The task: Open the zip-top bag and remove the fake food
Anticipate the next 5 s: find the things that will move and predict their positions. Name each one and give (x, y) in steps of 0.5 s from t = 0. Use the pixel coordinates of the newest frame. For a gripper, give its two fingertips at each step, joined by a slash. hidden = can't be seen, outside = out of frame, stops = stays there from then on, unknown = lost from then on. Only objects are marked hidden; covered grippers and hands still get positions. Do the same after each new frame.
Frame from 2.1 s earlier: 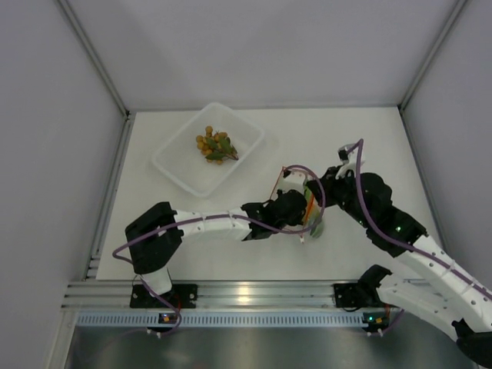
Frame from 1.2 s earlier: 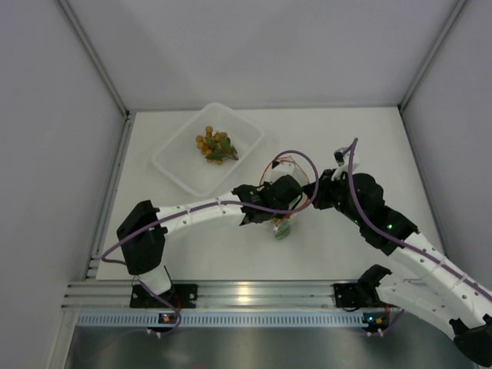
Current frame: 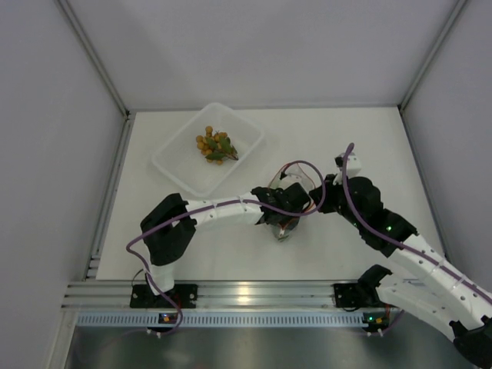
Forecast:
clear zip-top bag with orange zipper: (292, 200) (292, 202) (290, 205) (283, 209) (272, 210) (266, 207) (257, 206) (252, 206) (249, 205) (245, 204) (246, 200)
orange and green fake mango: (286, 206) (284, 203) (284, 208) (284, 213) (276, 211) (270, 206) (264, 202) (262, 199) (260, 197) (253, 187) (258, 193)
small green striped fake watermelon: (281, 230) (281, 232) (281, 232) (282, 228) (273, 226) (268, 224) (256, 222) (249, 226) (245, 227) hidden hidden
robot's left gripper: (270, 218)/(290, 224) (271, 223)/(290, 229) (270, 224)/(290, 230) (275, 222)/(293, 230) (269, 215)/(287, 226) (257, 205)/(277, 211) (258, 204)/(279, 205) (253, 201)/(274, 199) (251, 202)/(271, 201) (245, 189)/(265, 183) (250, 195)/(267, 187)
robot's right gripper: (310, 191)/(311, 191) (311, 193)/(311, 193) (309, 193)/(309, 193) (303, 182)/(303, 182) (290, 185)/(291, 185) (293, 192)/(293, 192) (285, 202)/(286, 202) (281, 193)/(281, 193) (278, 188)/(278, 188) (279, 199)/(279, 199) (285, 194)/(285, 194)

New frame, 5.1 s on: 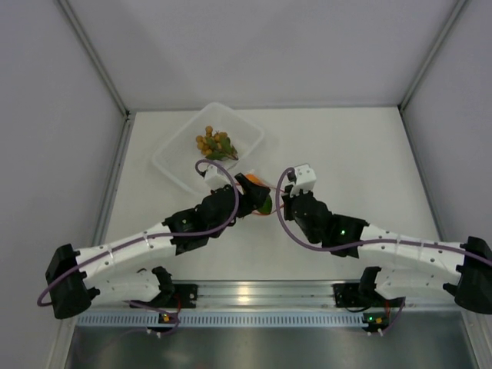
clear zip-top bag with orange zipper: (246, 200) (244, 205) (240, 214) (241, 208) (254, 206) (293, 188) (302, 192) (302, 191) (296, 189) (285, 184) (288, 183)
orange and green fake mango: (258, 194) (258, 192) (254, 183) (258, 165) (260, 153) (215, 134) (197, 160) (195, 160) (193, 165) stops
small green striped fake watermelon: hidden (230, 218) (221, 231) (224, 225) (234, 219) (272, 201) (282, 201) (285, 201) (297, 202) (294, 200) (293, 199)
robot's left gripper: (251, 197)/(267, 189) (254, 196)/(268, 192) (250, 182)/(263, 178) (256, 164)/(268, 160) (263, 151)/(275, 148) (200, 137)/(216, 126) (187, 168)/(204, 158) (186, 164)/(207, 151) (196, 140)/(217, 130) (246, 148)/(260, 149) (290, 169)/(294, 170)
robot's right gripper: (284, 194)/(284, 194) (278, 193)/(278, 193) (275, 196)/(275, 196) (269, 197)/(269, 197) (286, 192)/(286, 192) (324, 183)/(325, 183) (329, 186)/(330, 186) (329, 184)/(329, 184) (316, 175)/(316, 175) (303, 174)/(303, 174) (302, 168)/(302, 168)

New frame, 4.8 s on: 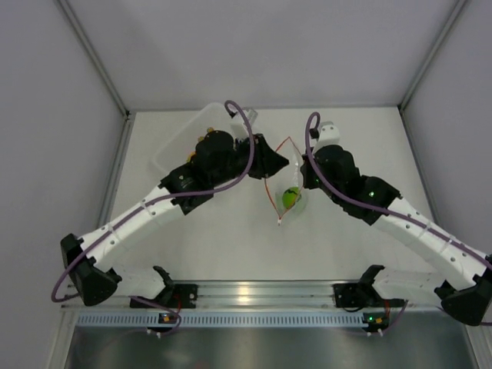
clear zip-top bag with orange zipper: (287, 181) (291, 186) (294, 184) (297, 187) (288, 185) (277, 183) (280, 185) (282, 185) (285, 185) stops
small green striped fake watermelon: (293, 198) (293, 199) (297, 191) (302, 191) (290, 194) (276, 198) (281, 198) hidden hidden hidden hidden
robot's left gripper: (282, 160)/(288, 161) (298, 176)/(299, 176) (302, 193)/(302, 193) (300, 206)/(300, 206) (293, 205)/(293, 205) (273, 196)/(273, 196) (277, 206)/(285, 207) (279, 205)/(291, 207) (288, 210)/(302, 212) (293, 211)/(302, 212) (294, 214)/(303, 215)
robot's right gripper: (301, 168)/(302, 168) (304, 166)/(304, 166) (308, 162)/(308, 162) (310, 163)/(310, 163) (308, 173)/(309, 173) (302, 183)/(302, 183) (303, 183)/(303, 183) (300, 184)/(301, 184) (297, 186)/(298, 186) (295, 188)/(296, 188) (294, 188)/(294, 188)

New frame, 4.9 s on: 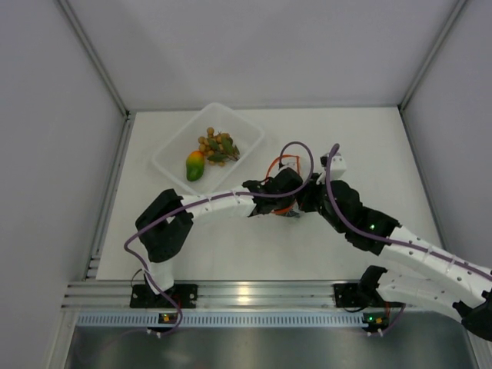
clear zip-top bag with orange zipper: (285, 188) (288, 188) (291, 189) (291, 194) (293, 198) (291, 206) (288, 214) (292, 215) (293, 213) (287, 212) (282, 215)
small green striped fake watermelon: hidden hidden hidden hidden (297, 217) (298, 215) (294, 205) (293, 199) (294, 197) (290, 188) (285, 172)
robot's left gripper: (293, 213)/(303, 214) (300, 215)/(306, 216) (307, 218)/(308, 218) (305, 223)/(305, 223) (300, 223)/(300, 223) (296, 227)/(296, 227) (288, 204)/(288, 204) (289, 204)/(289, 204) (293, 207)/(293, 207) (287, 198)/(288, 198) (288, 186)/(288, 186)
robot's right gripper: (293, 189)/(293, 188) (295, 188)/(296, 187) (298, 189)/(298, 189) (302, 188)/(303, 188) (310, 192)/(311, 192) (307, 185)/(308, 184) (300, 193)/(300, 193) (314, 193)/(314, 193) (313, 191)/(313, 191) (300, 191)/(300, 191) (298, 198)/(298, 198)

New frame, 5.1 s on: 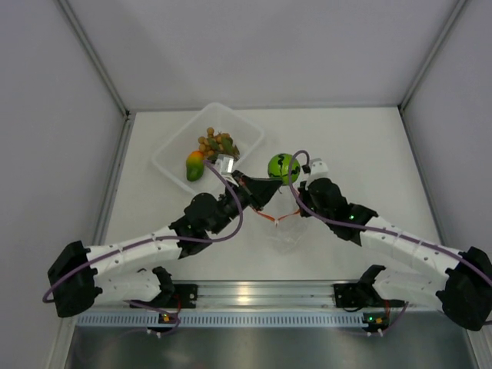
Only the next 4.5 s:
clear zip-top bag with orange zipper: (281, 215) (287, 203) (315, 187) (343, 173) (354, 170) (356, 177) (354, 181) stops
small green striped fake watermelon: (284, 169) (221, 142) (201, 165) (210, 172) (208, 178) stops
robot's left gripper: (281, 180)/(281, 180) (224, 146)/(224, 146) (204, 158)/(204, 158) (201, 174)/(219, 164) (187, 169)/(212, 160) (166, 180)/(196, 176) (144, 186)/(174, 178) (131, 189)/(162, 178) (137, 197)/(166, 188) (141, 195)/(170, 187)
robot's right gripper: (297, 199)/(298, 199) (308, 190)/(309, 190) (334, 179)/(334, 179) (364, 164)/(364, 164) (368, 154)/(369, 154) (338, 159)/(341, 158) (323, 148)/(340, 147) (349, 163)/(384, 164) (360, 188)/(395, 190) (359, 188)/(394, 190)

